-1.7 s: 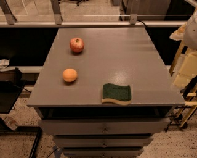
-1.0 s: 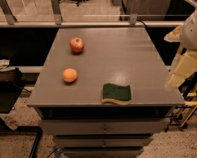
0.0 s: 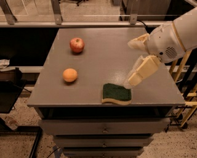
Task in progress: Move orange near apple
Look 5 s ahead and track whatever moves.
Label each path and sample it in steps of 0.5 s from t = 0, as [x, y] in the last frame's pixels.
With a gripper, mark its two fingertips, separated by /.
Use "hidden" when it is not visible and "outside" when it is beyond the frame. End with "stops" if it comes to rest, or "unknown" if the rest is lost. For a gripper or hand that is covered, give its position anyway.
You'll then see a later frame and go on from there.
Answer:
orange: [70, 75] [70, 75] [70, 75] [70, 75] [70, 75] [69, 77] [67, 79] [66, 80] [66, 80] [70, 76] [86, 70]
robot gripper: [126, 86]/[129, 44] [112, 88]/[117, 46] [98, 90]/[105, 49] [84, 92]/[93, 52] [70, 94]/[81, 56] [67, 92]/[76, 61] [63, 90]/[70, 67] [61, 87]/[66, 71] [61, 85]/[66, 72] [66, 82]/[71, 68] [81, 75]/[87, 62]

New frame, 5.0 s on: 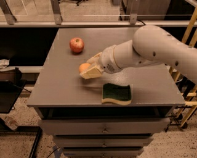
orange: [86, 70] [100, 68] [103, 65] [100, 60] [96, 51] [92, 46] [90, 47] [89, 48] stops
robot gripper: [81, 75]/[87, 62] [95, 72]/[101, 61] [98, 69]/[105, 58] [96, 64]/[102, 54] [91, 54]/[98, 45] [88, 50]/[94, 41] [86, 50]/[92, 41] [85, 50]/[91, 42] stops

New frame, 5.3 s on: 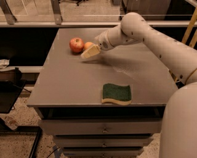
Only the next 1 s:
robot gripper: [82, 56]/[95, 38] [85, 58]/[100, 37] [92, 59]/[110, 38]

